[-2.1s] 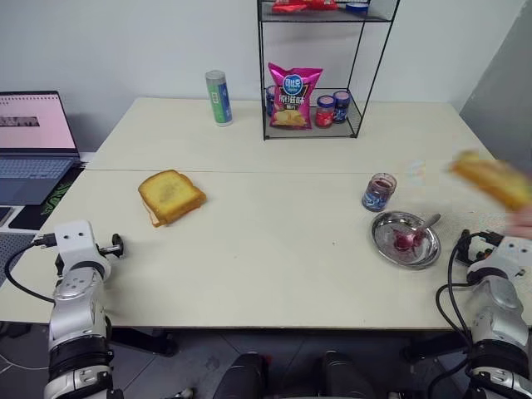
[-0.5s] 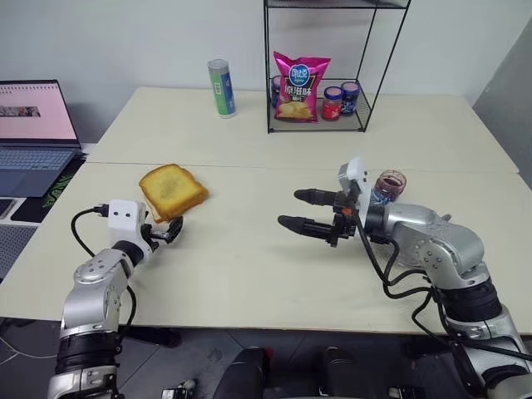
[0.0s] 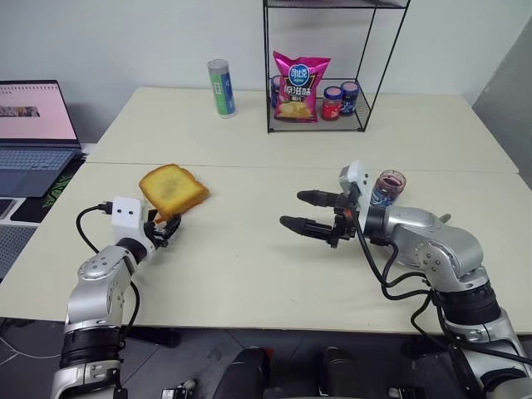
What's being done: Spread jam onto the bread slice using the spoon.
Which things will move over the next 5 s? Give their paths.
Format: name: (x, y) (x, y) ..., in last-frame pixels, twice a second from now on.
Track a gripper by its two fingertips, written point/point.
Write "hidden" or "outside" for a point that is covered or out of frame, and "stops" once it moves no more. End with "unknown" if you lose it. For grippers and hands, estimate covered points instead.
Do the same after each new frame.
golden toasted bread slice: (173, 192) (173, 192) (176, 165) (240, 184) (294, 222) stops
metal spoon: (427, 233) (427, 233) (427, 233) hidden hidden hidden (427, 233) (427, 233) (424, 230) (429, 230) (434, 217)
left gripper: (179, 214)/(153, 209) (170, 214)/(164, 211) (174, 170)/(169, 168) (228, 191)/(224, 187) (270, 235)/(266, 229) (291, 236)/(279, 213) (337, 236)/(321, 196) (353, 236)/(337, 196) (352, 239)/(338, 198) (352, 239)/(338, 198) (344, 232)/(329, 193)
right gripper: (279, 219)/(297, 195) (284, 213)/(303, 190) (296, 201)/(314, 180) (314, 208)/(333, 186) (327, 214)/(349, 194) (368, 212)/(385, 198) (460, 211)/(465, 210) (433, 208)/(440, 208) (427, 208)/(432, 207) (430, 211)/(433, 208) (430, 194)/(434, 190)

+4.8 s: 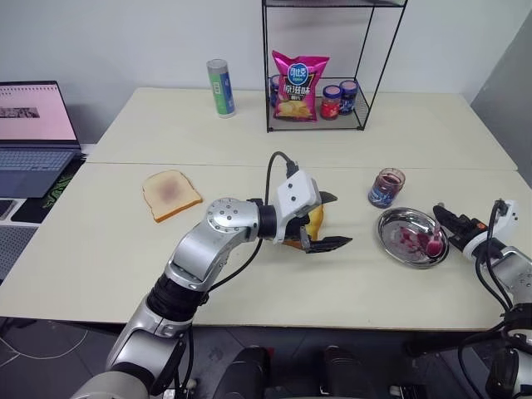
metal spoon: (436, 231) (431, 195) (402, 135) (398, 147) (392, 164) (389, 170) (388, 171) (390, 176) (391, 180) (394, 182) (398, 184)
left gripper: (352, 239)/(338, 199) (332, 222)/(316, 185) (336, 210)/(315, 177) (332, 210)/(310, 176) (331, 209)/(308, 176) (331, 209)/(309, 176) (330, 210)/(308, 179) (327, 209)/(304, 177) (325, 209)/(302, 178) (323, 207)/(301, 177) (321, 205)/(298, 175)
right gripper: (434, 209)/(437, 206) (425, 170)/(429, 166) (397, 106)/(403, 104) (395, 120)/(400, 118) (389, 139)/(395, 137) (386, 146)/(392, 145) (387, 149)/(392, 147) (391, 156)/(396, 154) (391, 163)/(397, 160) (395, 166)/(401, 164) (400, 172)/(406, 169)

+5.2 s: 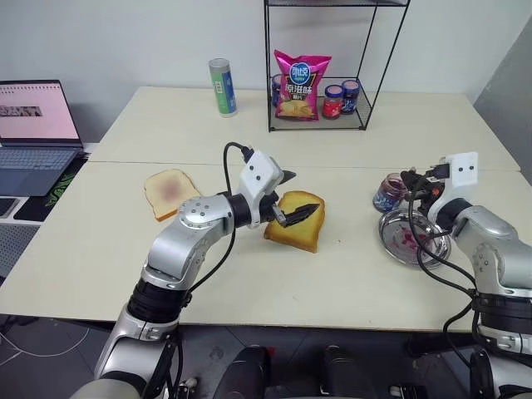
metal spoon: (399, 185) (408, 177) (413, 174) (415, 173) (419, 174) (420, 174) (413, 171) (414, 172) (416, 172) (418, 171) (420, 170)
right gripper: (402, 175)/(407, 171) (413, 164)/(418, 160) (421, 161)/(426, 157) (426, 161)/(431, 156) (432, 165)/(437, 161) (433, 165)/(438, 160) (421, 158)/(426, 154) (424, 159)/(429, 155) (426, 161)/(431, 156) (431, 161)/(436, 157) (435, 161)/(440, 156)

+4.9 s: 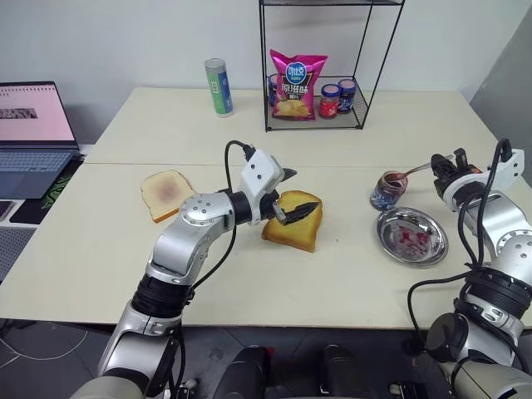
metal spoon: (419, 169) (426, 176) (407, 145) (317, 161) (305, 169) (302, 179) (300, 204) (311, 196) (305, 203) stops
left gripper: (320, 202)/(298, 172) (323, 204)/(302, 171) (298, 193)/(278, 160) (261, 229)/(237, 200) (261, 237)/(237, 206) (261, 235)/(237, 204) (261, 234)/(238, 202) stops
right gripper: (432, 159)/(437, 155) (445, 168)/(450, 163) (432, 132)/(438, 128) (320, 144)/(324, 139) (303, 153)/(307, 149) (305, 162)/(309, 158) (307, 188)/(311, 183) (318, 181)/(322, 177) (313, 189)/(317, 184) stops

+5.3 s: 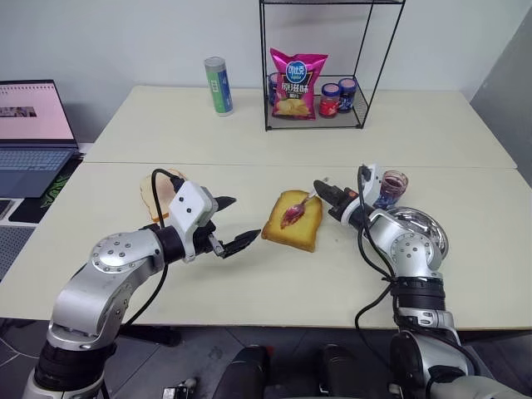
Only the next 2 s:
metal spoon: (308, 199) (311, 187) (339, 184) (386, 205) (433, 226)
left gripper: (261, 229)/(237, 199) (258, 232)/(235, 201) (271, 233)/(252, 198) (307, 239)/(294, 202) (343, 245)/(336, 205)
right gripper: (314, 184)/(318, 180) (318, 170)/(322, 166) (350, 164)/(354, 160) (400, 191)/(405, 186) (451, 217)/(456, 212)

